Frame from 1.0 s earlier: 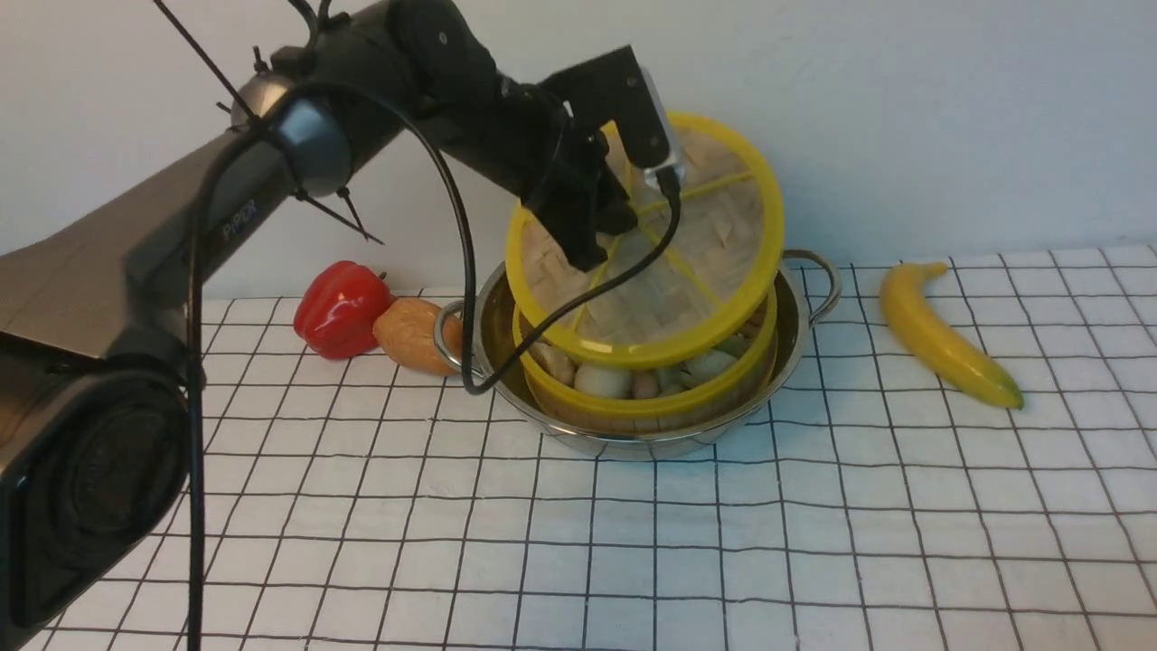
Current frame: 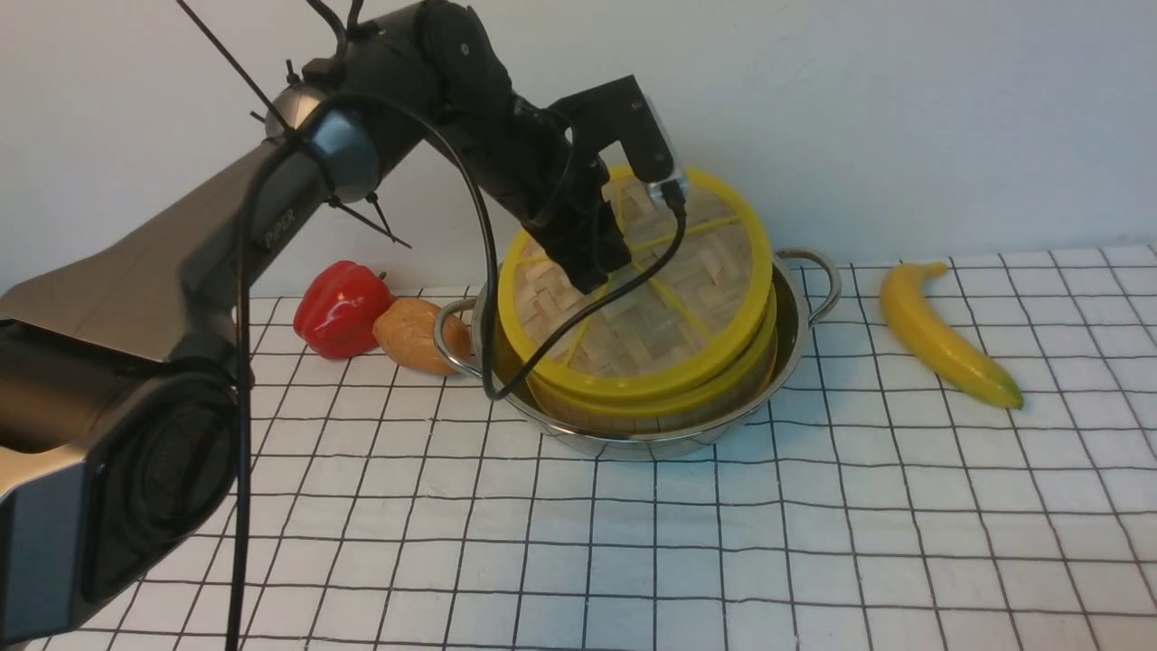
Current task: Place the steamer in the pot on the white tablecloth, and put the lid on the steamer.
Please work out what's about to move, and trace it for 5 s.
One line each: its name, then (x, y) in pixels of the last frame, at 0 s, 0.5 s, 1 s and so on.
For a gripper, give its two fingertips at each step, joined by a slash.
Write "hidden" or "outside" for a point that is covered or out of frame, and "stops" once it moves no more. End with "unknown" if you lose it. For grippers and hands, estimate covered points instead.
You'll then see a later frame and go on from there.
robot's left gripper: (616, 249)/(620, 260) (619, 250)/(624, 262) (625, 258)/(629, 269) (630, 258)/(636, 274) (637, 238)/(649, 269) (559, 21)/(587, 55) outside outside (142, 224)/(208, 255) (31, 607)/(101, 617) outside

